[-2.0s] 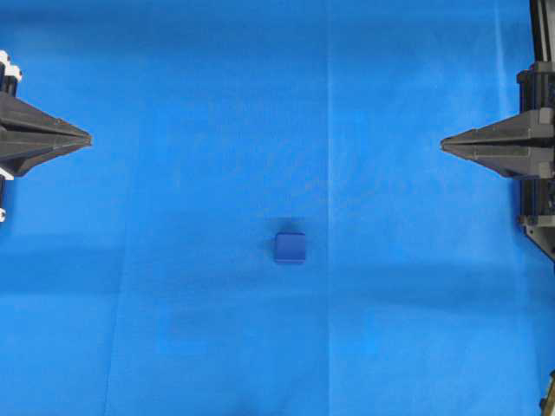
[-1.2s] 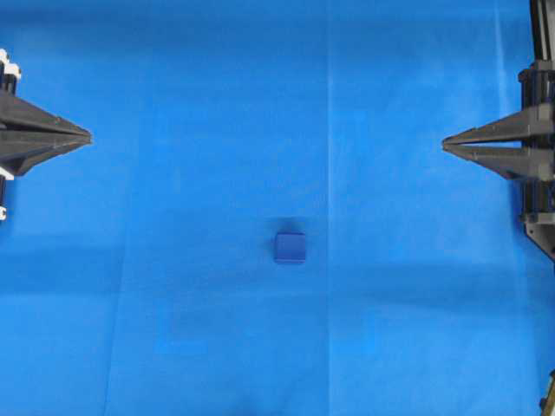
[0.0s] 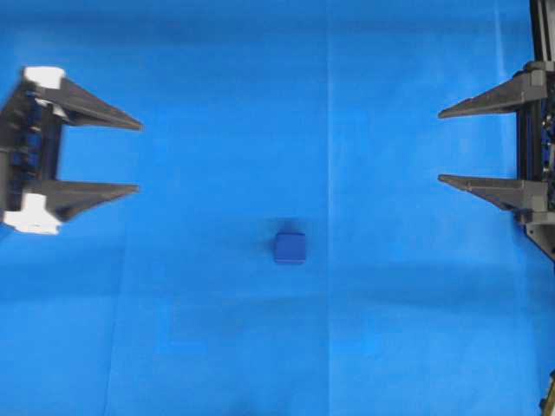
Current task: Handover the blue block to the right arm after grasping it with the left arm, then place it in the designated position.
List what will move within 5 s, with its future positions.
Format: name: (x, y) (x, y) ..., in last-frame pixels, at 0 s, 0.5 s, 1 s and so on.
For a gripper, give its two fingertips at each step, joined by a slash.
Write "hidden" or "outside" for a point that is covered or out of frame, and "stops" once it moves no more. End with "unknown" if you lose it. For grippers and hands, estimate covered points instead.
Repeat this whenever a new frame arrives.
robot's left gripper: (146, 119)/(137, 196) (271, 159)/(264, 235) (333, 173)/(327, 249) (326, 187)/(324, 258) (304, 206)/(306, 272) (305, 210)/(307, 278) (305, 210)/(307, 278) (305, 211)/(307, 278) (304, 216)/(306, 280) (300, 231)/(301, 290) (299, 237)/(300, 292)
robot's right gripper: (449, 187)/(443, 106) (448, 187)/(442, 106) (444, 187)/(438, 106) (443, 187)/(438, 107) (443, 187)/(438, 107) (442, 187)/(437, 107) (441, 187)/(436, 108) stops

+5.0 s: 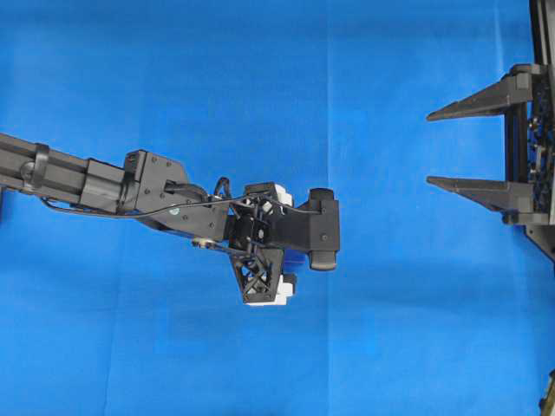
blue block: (290, 248) (290, 247) (290, 245) (287, 242) (275, 230) (268, 221) (268, 218) (267, 216) (266, 211) (251, 191) (237, 174)
robot's left gripper: (299, 237)/(300, 292) (298, 240)/(299, 271) (298, 239)/(299, 270) (297, 240)/(297, 272) (287, 226)/(287, 262) (279, 215)/(278, 255) (279, 213)/(279, 252) (280, 212)/(279, 251) (282, 206)/(281, 246) (256, 175)/(252, 217) (250, 156)/(246, 199)

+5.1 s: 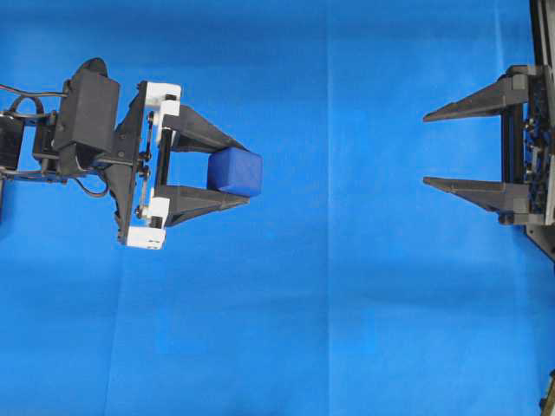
robot's right gripper: (433, 190)/(428, 111) (432, 191)/(428, 111) (428, 197)/(429, 119) (426, 196)/(434, 136) (425, 197)/(435, 140) (425, 197)/(435, 140) (425, 197)/(435, 139) (423, 197)/(434, 139) (383, 205)/(384, 153) (307, 216)/(295, 173) (246, 211)/(221, 174)

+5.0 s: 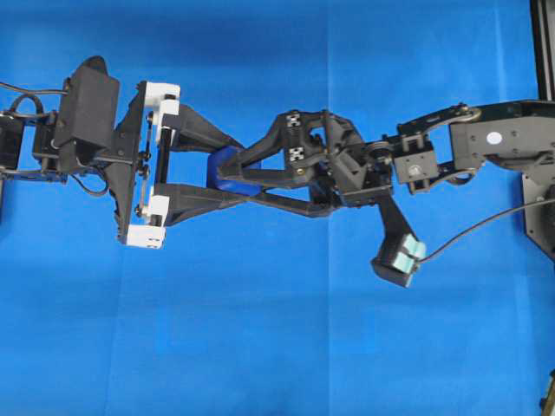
blue block: (234, 171) (234, 171) (234, 171) (234, 171) (240, 170) (286, 167) (339, 164) (342, 167) (352, 163) (359, 159) (361, 157)
robot's left gripper: (249, 156)/(245, 198) (248, 156)/(245, 198) (248, 155)/(245, 197) (248, 153)/(245, 200) (249, 139)/(244, 214) (238, 138)/(233, 213) (224, 136)/(218, 211) stops
robot's right gripper: (244, 211)/(219, 174) (238, 207)/(212, 171) (232, 197)/(216, 177) (232, 196)/(216, 176) (233, 193)/(217, 173) (285, 191)/(272, 171) (335, 188)/(326, 165) (336, 194)/(327, 158) (339, 198)/(333, 152) (350, 184)/(348, 139) (350, 185)/(349, 141)

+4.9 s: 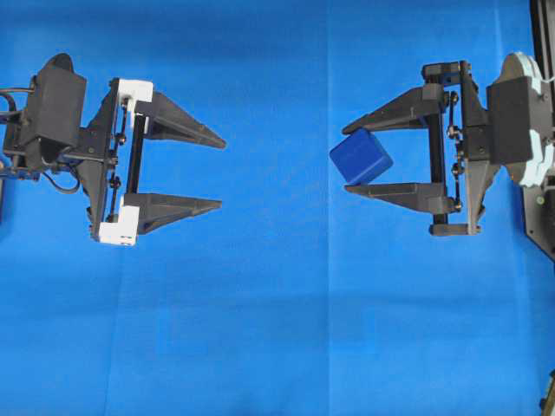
blue block: (361, 157) (361, 157) (361, 157) (362, 156) (380, 175) (386, 176) (386, 176) (384, 178) (367, 191) (317, 228) (287, 242)
robot's right gripper: (350, 185)/(349, 141) (350, 185)/(349, 141) (350, 185)/(349, 141) (351, 185)/(350, 141) (366, 200)/(368, 159) (372, 200)/(374, 160) (372, 201)/(374, 160) (372, 200)/(374, 160) (351, 220)/(351, 181) (306, 255)/(305, 221) (277, 269)/(276, 238)

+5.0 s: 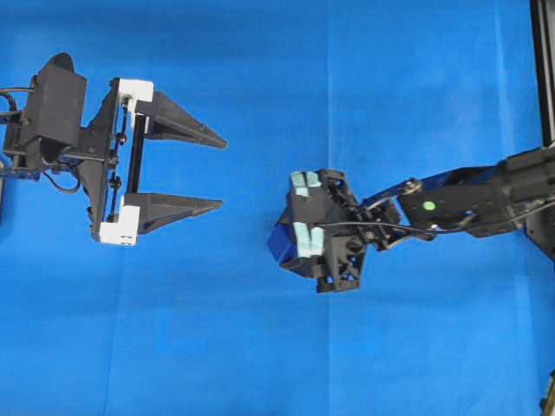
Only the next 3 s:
blue block: (287, 242) (279, 243) (287, 242) (295, 241) (299, 241) stops
robot's right gripper: (278, 269)/(277, 238) (269, 269)/(268, 239) (269, 274)/(268, 232) (270, 273)/(270, 221) (284, 251)/(287, 191) (326, 218)/(333, 151) (346, 208)/(353, 139)

